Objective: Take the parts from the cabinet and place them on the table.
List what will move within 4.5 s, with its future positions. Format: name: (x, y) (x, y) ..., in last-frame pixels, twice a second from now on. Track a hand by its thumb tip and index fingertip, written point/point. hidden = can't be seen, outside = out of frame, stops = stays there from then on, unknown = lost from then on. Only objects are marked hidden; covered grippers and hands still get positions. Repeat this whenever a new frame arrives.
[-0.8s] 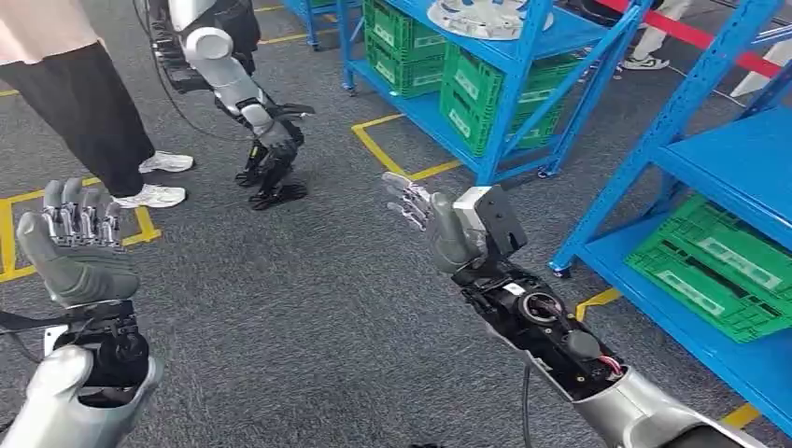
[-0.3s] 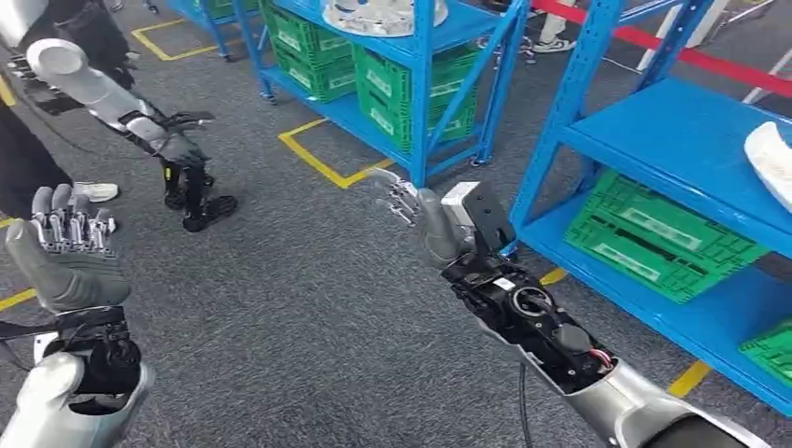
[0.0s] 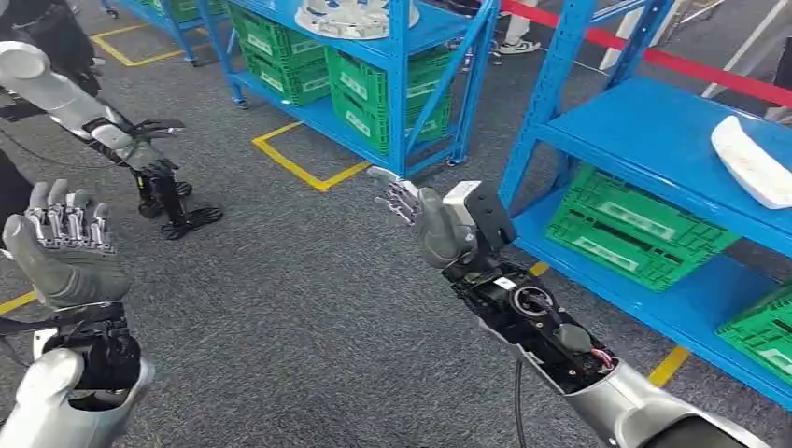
left robot hand: (15, 222)/(40, 186) (9, 223)/(36, 188) (3, 229)/(26, 194) (0, 233)/(18, 198) stops
right robot hand: (426, 192)/(369, 171) (422, 189)/(370, 170) (413, 192)/(362, 173) (408, 194)/(356, 176) (408, 194)/(356, 176) (406, 194)/(355, 176) (406, 194)/(355, 175) (406, 193)/(355, 174) (403, 193)/(354, 174) (410, 200)/(360, 179)

